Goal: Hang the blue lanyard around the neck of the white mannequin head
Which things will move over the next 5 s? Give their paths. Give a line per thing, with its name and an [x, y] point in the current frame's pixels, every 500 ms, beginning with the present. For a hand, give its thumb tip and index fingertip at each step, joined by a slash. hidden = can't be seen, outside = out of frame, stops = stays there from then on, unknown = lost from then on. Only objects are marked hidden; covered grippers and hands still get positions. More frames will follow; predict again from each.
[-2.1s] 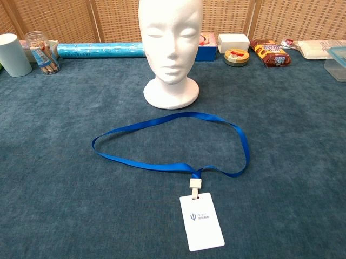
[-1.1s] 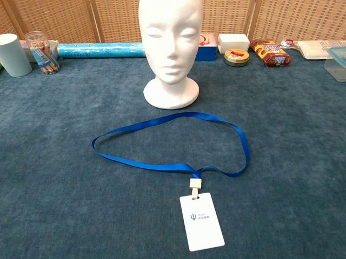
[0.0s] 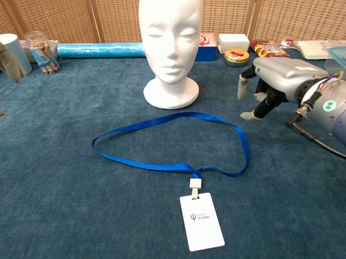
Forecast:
left robot hand: [3, 113]/[17, 81] [4, 118]/[18, 87] [0, 120]/[13, 89] [0, 121]/[10, 90] [0, 122]/[8, 91] [4, 121]/[8, 94] [27, 118]/[27, 99] [87, 125]/[89, 107] [101, 129]/[101, 118] [105, 135]/[104, 124] [109, 138]/[108, 126]
right robot hand: [242, 115]/[240, 99] [231, 124]/[231, 109] [228, 126]/[228, 112] [230, 127]/[231, 116] [232, 126]/[234, 119] [231, 125]/[233, 121] [230, 126]/[231, 122] [229, 129]/[229, 124] [231, 130]/[232, 126] [232, 132]/[233, 127] [234, 133]/[234, 128]

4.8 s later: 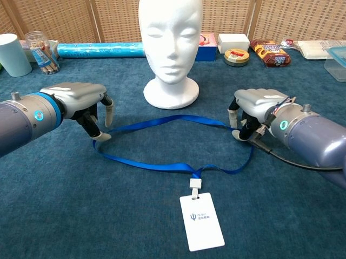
left robot hand: [109, 137]/[108, 126] [108, 139]/[108, 128] [108, 136]/[103, 129] [106, 134]/[99, 128] [105, 133]/[96, 124] [103, 135]/[99, 122] [102, 133]/[100, 123] [105, 131]/[103, 123] [107, 128]/[105, 123] [108, 125]/[107, 120] [101, 111]/[101, 107]
right robot hand: [234, 133]/[234, 128] [234, 133]/[235, 128] [234, 132]/[235, 127] [233, 132]/[234, 128] [234, 133]/[235, 128] [235, 133]/[236, 128] [236, 133]/[237, 128] [237, 133]/[238, 129] [238, 134]/[239, 129] [239, 133]/[240, 129] [233, 122]/[234, 117]

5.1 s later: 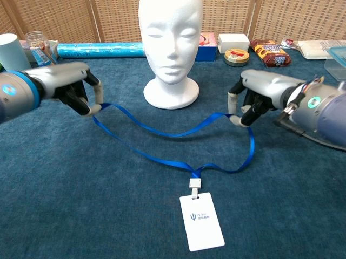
blue lanyard with white badge: [183, 174] [156, 119] [159, 67] [166, 48] [175, 42] [177, 36] [179, 31] [176, 28] [177, 36] [193, 64] [184, 91]
left robot hand: [99, 108]/[99, 104] [70, 29]/[71, 23] outside outside outside outside outside outside [97, 3]/[98, 0] [105, 13]/[110, 0] [100, 13]/[104, 0]
right robot hand: [231, 119]/[232, 114] [223, 46]/[221, 40] outside outside outside outside outside outside outside outside outside

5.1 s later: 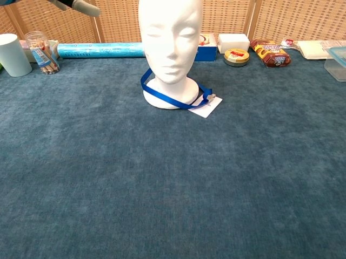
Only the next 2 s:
left robot hand: [98, 13]/[103, 0] [55, 21]/[59, 0] outside outside outside

